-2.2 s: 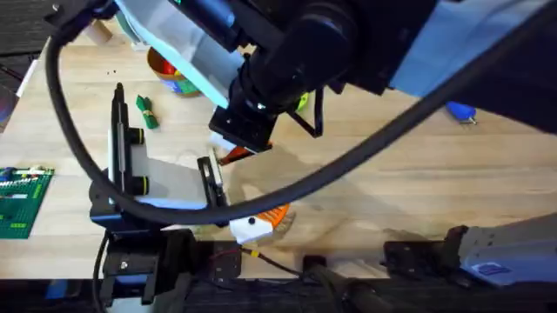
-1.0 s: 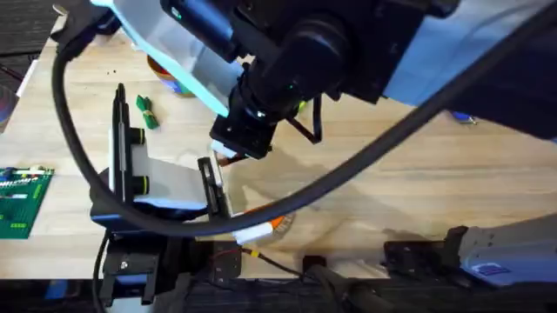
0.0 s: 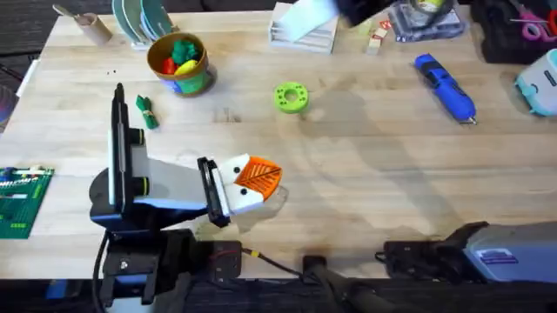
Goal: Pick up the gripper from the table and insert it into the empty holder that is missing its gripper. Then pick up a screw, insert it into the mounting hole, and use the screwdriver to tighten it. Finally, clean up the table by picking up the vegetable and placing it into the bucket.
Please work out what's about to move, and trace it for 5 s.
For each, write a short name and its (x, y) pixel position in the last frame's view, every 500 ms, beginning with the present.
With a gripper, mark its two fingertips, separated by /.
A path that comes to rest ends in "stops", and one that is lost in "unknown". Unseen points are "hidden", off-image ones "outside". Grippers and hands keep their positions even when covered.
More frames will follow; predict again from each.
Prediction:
right gripper: (285, 35)/(292, 37) (397, 47)/(406, 47) (438, 86)/(469, 88) (470, 80)/(531, 85) (460, 74)/(517, 78) (441, 73)/(492, 74) (431, 82)/(474, 70) (425, 78)/(463, 60) (419, 86)/(454, 69) (422, 81)/(449, 69) (424, 76)/(442, 68)

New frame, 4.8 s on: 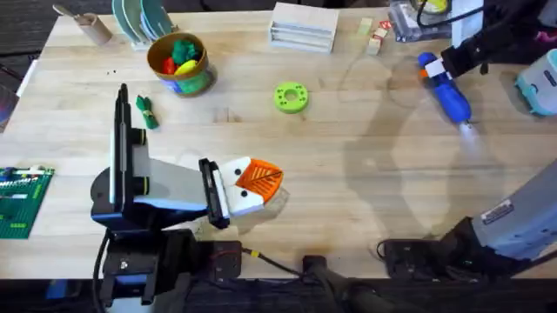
blue electric screwdriver: (446, 89) (446, 89) (475, 42) (517, 40) (454, 33) (368, 30) (295, 52) (221, 74) (211, 85) stops
right gripper: (424, 76)/(442, 69) (424, 76)/(442, 68) (463, 16)/(484, 12) outside outside outside outside (191, 46)/(214, 17) (179, 61)/(203, 33) stops

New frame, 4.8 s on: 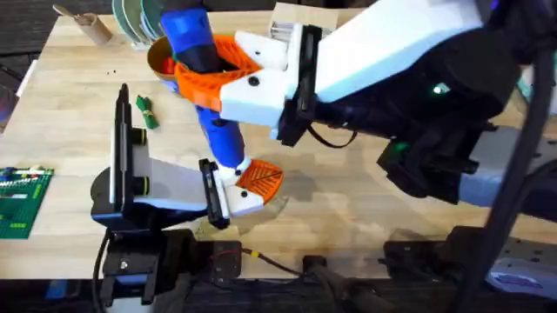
blue electric screwdriver: (206, 89) (211, 77) (228, 70) (284, 65) (340, 65) (347, 75) stops
left gripper: (281, 170)/(283, 173) (281, 170)/(283, 173) (281, 170)/(283, 173) (281, 170)/(283, 173) (281, 171)/(283, 173) (281, 168)/(284, 178) (277, 159)/(287, 190) (274, 150)/(291, 201) (223, 127)/(260, 149) (173, 110)/(225, 115) (145, 109)/(201, 106)
right gripper: (175, 67)/(198, 40) (181, 57)/(205, 28) (201, 51)/(223, 23) (264, 55)/(278, 33) (328, 70)/(329, 52) (337, 83)/(332, 59) (336, 76)/(326, 40) (335, 70)/(320, 20) (332, 68)/(316, 19) stops

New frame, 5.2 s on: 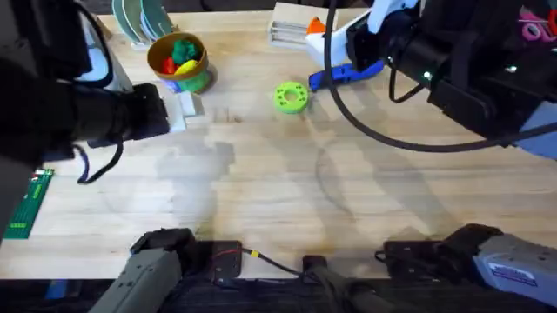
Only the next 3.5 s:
green toy vegetable bundle: hidden (147, 112) (147, 112) (147, 112) (146, 111) (141, 108) (134, 58) (152, 41)
left gripper: (139, 111)/(195, 103) (109, 130)/(158, 98) (121, 123)/(164, 94) (124, 123)/(167, 98) (142, 116)/(155, 110) (137, 111)/(149, 106) (129, 63)/(141, 57) (147, 44)/(159, 39)

